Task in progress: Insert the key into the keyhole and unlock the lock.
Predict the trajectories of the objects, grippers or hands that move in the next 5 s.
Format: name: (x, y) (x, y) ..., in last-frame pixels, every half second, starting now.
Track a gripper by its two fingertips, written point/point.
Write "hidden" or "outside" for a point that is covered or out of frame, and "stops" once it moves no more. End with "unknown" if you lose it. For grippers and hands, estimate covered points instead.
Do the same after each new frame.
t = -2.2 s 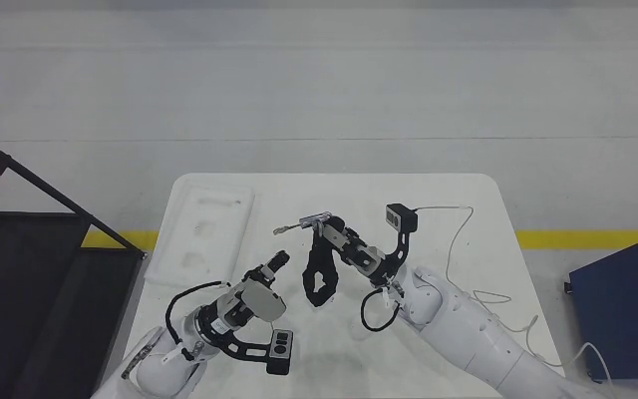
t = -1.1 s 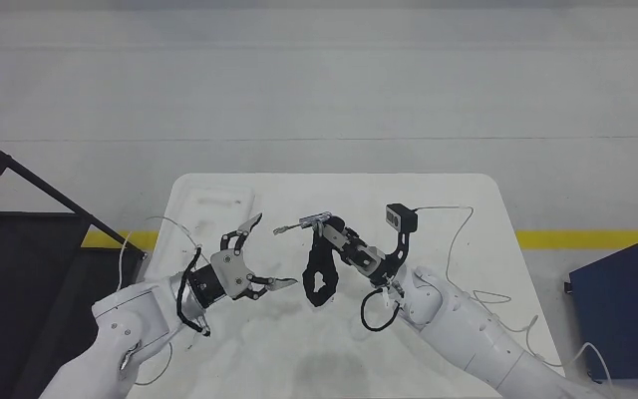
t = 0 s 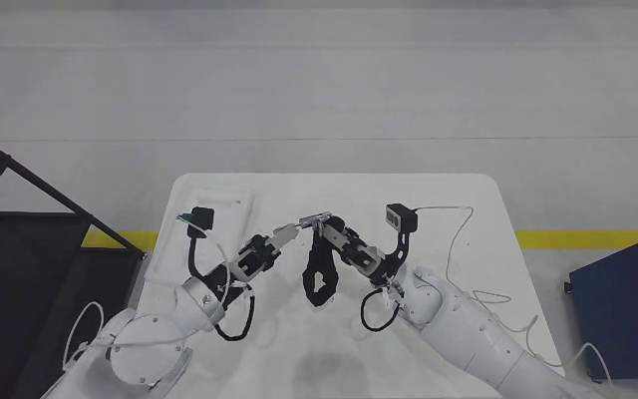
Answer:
robot's left gripper: (269, 244)/(296, 227) (262, 216)/(306, 239) (264, 201)/(320, 250) (274, 196)/(317, 282) (254, 212)/(296, 284) (272, 199)/(305, 258) (283, 218)/(292, 234) (289, 230)/(290, 230) (281, 215)/(281, 215) (286, 225)/(286, 225) (275, 219)/(277, 230)

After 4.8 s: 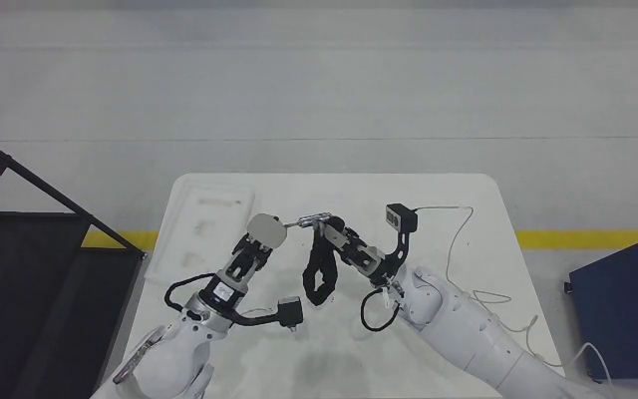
black fabric-covered chain lock: (320, 259) (321, 256) (337, 239) (333, 237) (330, 235) (326, 234) (323, 235) (326, 236) (328, 232) (326, 223) (334, 229)
small metal key: (284, 225) (288, 221) (303, 199) (299, 197) (296, 196) (293, 196) (291, 198) (292, 199) (293, 200) (294, 199) (317, 188)
robot's left gripper: (277, 218)/(278, 222) (268, 219)/(278, 241) (239, 217)/(293, 270) (281, 225)/(324, 284) (309, 233)/(345, 286) (299, 238)/(329, 278) (281, 220)/(314, 248) (300, 222)/(323, 241) (325, 227)/(326, 228) (329, 222)/(330, 223) (345, 214)/(346, 215)
robot's right gripper: (321, 225)/(321, 224) (325, 221)/(325, 220) (338, 202)/(338, 201) (328, 196)/(328, 195) (328, 198)/(328, 197) (328, 198)/(328, 198) (328, 201)/(327, 201) (327, 202)/(327, 202) (327, 206)/(327, 206) (329, 203)/(329, 202) (332, 198)/(333, 197)

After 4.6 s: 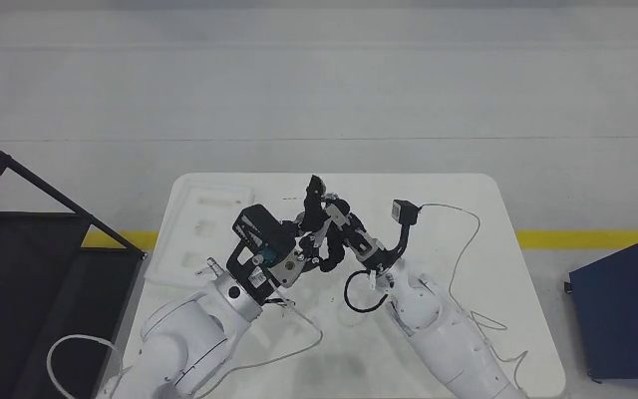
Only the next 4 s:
black fabric-covered chain lock: (325, 221) (336, 231) (347, 240) (348, 260) (341, 269) (332, 275) (328, 278) stops
small metal key: (294, 199) (323, 185) (351, 172) (353, 188) (344, 211) (343, 223) (345, 228) (348, 224) (351, 220)
robot's left gripper: (329, 213)/(331, 214) (345, 219)/(346, 220) (324, 257)/(325, 258) (322, 318)/(323, 319) (326, 302)/(326, 303) (309, 295)/(309, 296) (276, 254)/(302, 295) (217, 172)/(281, 218) (203, 133)/(283, 183)
robot's right gripper: (327, 204)/(327, 204) (334, 195)/(335, 195) (370, 183)/(370, 183) (370, 210)/(371, 210) (353, 215)/(354, 215) (353, 220)/(354, 220) (353, 225)/(354, 225) (360, 234)/(361, 234) (357, 234)/(404, 227)

